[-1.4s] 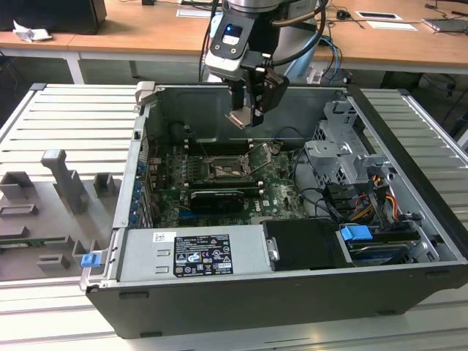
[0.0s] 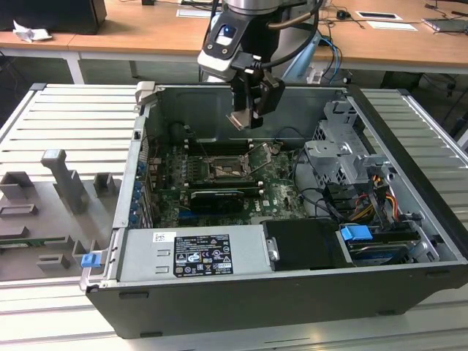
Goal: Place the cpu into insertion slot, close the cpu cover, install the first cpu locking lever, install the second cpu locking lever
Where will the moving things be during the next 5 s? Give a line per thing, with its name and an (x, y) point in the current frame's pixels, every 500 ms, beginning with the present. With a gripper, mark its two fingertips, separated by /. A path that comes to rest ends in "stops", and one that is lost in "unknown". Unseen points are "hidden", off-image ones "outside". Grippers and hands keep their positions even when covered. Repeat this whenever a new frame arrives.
square silver CPU: (242, 118) (242, 119) (242, 119) (242, 120) (242, 120) (242, 121) (242, 121) (242, 123) (241, 126) stops
gripper: (254, 131)/(240, 117) (253, 132)/(241, 117) (253, 132)/(241, 117) (253, 133)/(242, 118) (253, 134)/(242, 118) (252, 134)/(243, 118) (252, 135)/(243, 119) (252, 135)/(244, 119) (250, 138)/(244, 122) (249, 142)/(242, 125) (249, 143)/(242, 127)

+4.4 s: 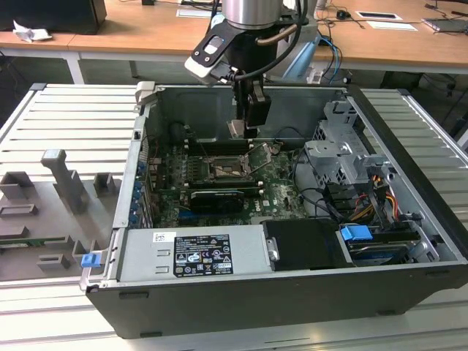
square silver CPU: (241, 128) (240, 129) (240, 130) (240, 132) (240, 133) (239, 135) (239, 135) (239, 137) (239, 139) (239, 140) (238, 142)
gripper: (249, 141)/(243, 125) (249, 143)/(242, 126) (248, 144)/(242, 128) (248, 145)/(242, 129) (247, 147)/(241, 131) (247, 148)/(241, 132) (247, 148)/(241, 132) (247, 149)/(241, 133) (247, 151)/(241, 135) stops

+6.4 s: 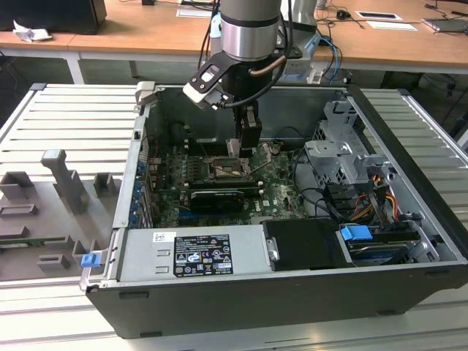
square silver CPU: (238, 148) (238, 150) (238, 152) (237, 154) (237, 156) (237, 156) (236, 157) (234, 157) (232, 158) stops
gripper: (245, 160)/(241, 144) (244, 162)/(242, 146) (244, 165)/(241, 149) (244, 166)/(241, 150) (243, 168)/(240, 152) (243, 169)/(240, 153) (242, 169)/(239, 153) (238, 170)/(236, 154) stops

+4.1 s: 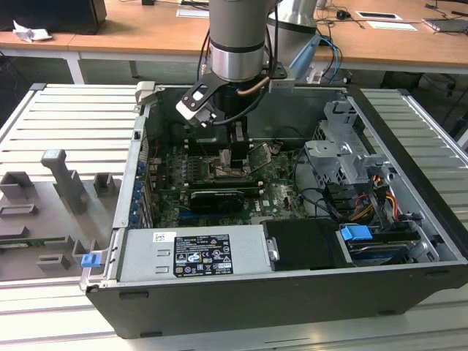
gripper: (236, 170)/(234, 154) (236, 170)/(233, 155) (236, 171)/(233, 155) (235, 171)/(233, 155) (234, 170)/(232, 154) (232, 172)/(230, 157) (231, 172)/(229, 157) (230, 175)/(229, 160) (229, 175)/(228, 160) (230, 176)/(229, 161) (230, 178)/(228, 164)

